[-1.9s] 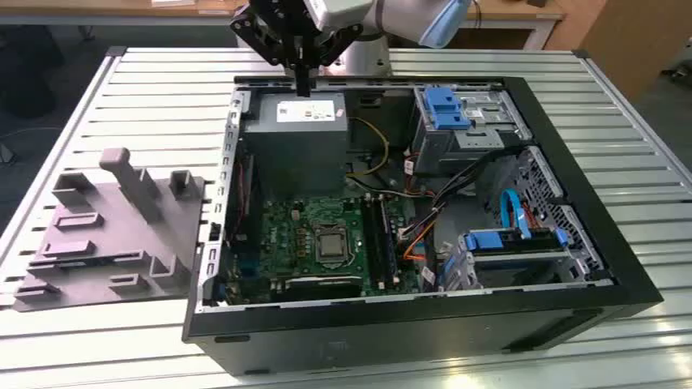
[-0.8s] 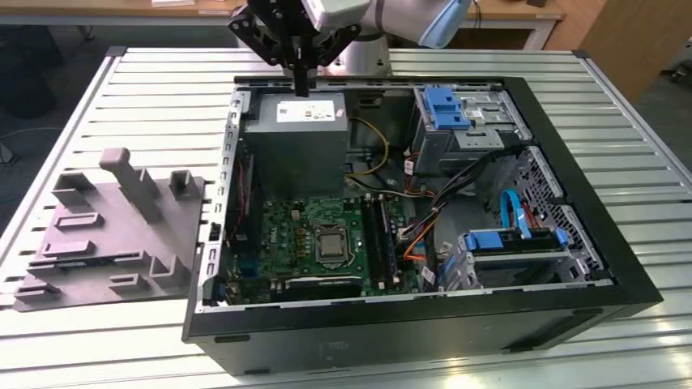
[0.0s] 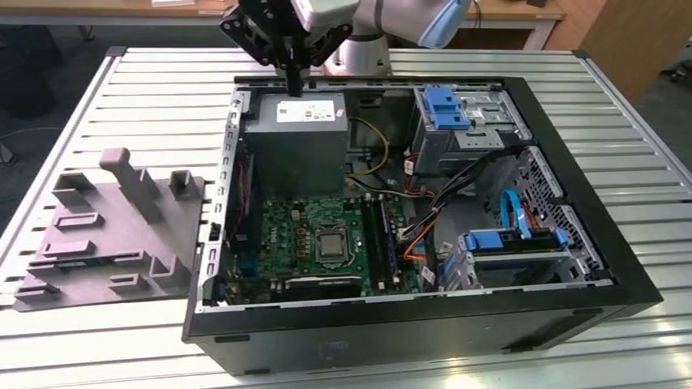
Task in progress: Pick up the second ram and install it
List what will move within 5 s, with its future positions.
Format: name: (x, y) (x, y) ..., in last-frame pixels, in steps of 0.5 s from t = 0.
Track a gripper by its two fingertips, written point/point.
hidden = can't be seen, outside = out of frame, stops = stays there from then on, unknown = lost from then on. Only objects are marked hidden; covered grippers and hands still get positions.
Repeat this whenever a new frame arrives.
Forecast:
gripper: (298, 101)/(298, 101) (292, 102)/(291, 102) (285, 102)/(284, 102) (277, 102)/(277, 102) (271, 103)/(270, 103) (260, 103)/(260, 103) (252, 104)/(251, 104) (243, 104)/(243, 104) (233, 104)/(232, 104) (223, 105)/(222, 105) (213, 105)/(213, 105)

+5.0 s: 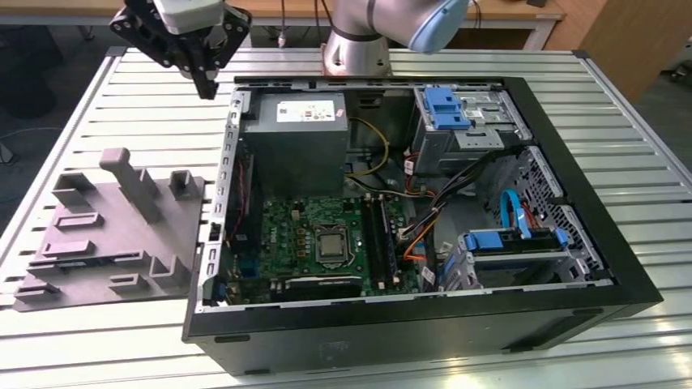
gripper: (213, 105)/(213, 105) (204, 106)/(204, 106) (194, 106)/(193, 106) (182, 107)/(181, 107) (170, 108)/(170, 108) (159, 109)/(159, 109) (149, 110)/(148, 110) (138, 111)/(138, 111) (129, 111)/(128, 111) (121, 113)/(121, 113) (116, 118)/(116, 118)

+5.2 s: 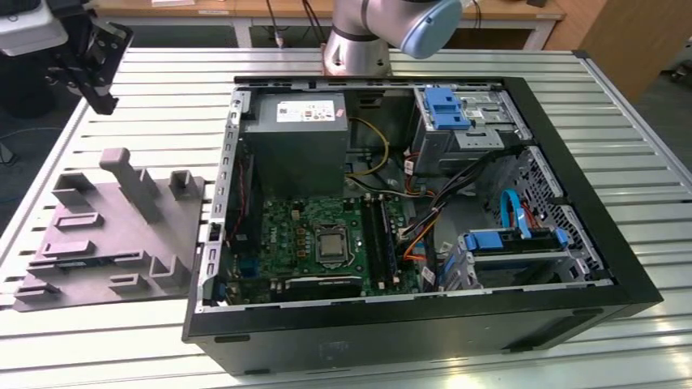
gripper: (114, 121)/(114, 121) (108, 129)/(108, 129) (102, 136)/(102, 136) (97, 142)/(96, 142) (94, 146)/(93, 146) (93, 146)/(93, 146) (92, 150)/(92, 150) (90, 156)/(89, 156) (86, 164)/(86, 164) (83, 172)/(83, 172) (80, 179)/(79, 179)

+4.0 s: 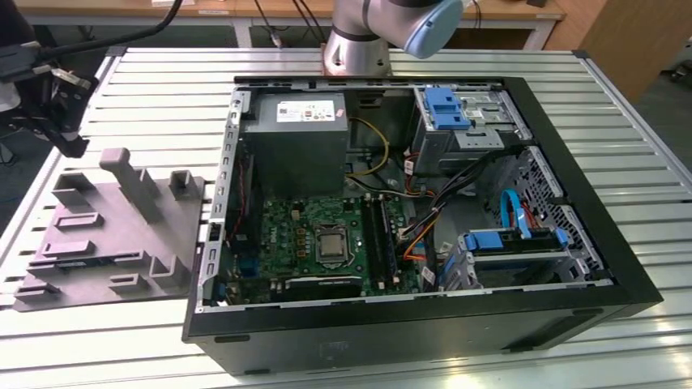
gripper: (86, 164)/(86, 164) (83, 172)/(83, 172) (80, 179)/(79, 179) (77, 187)/(77, 187) (76, 193)/(75, 193) (75, 199)/(74, 199) (73, 206)/(73, 206) (71, 212)/(71, 212) (71, 218)/(70, 218) stops

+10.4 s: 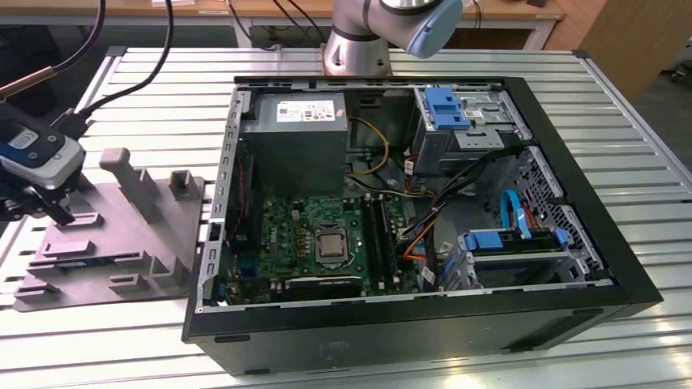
gripper: (75, 228)/(74, 229) (75, 229)/(75, 230) (75, 230)/(75, 231) (76, 232)/(76, 232) (77, 234)/(76, 234) (78, 236)/(78, 236) (80, 238)/(79, 238) (81, 240)/(81, 240) stops

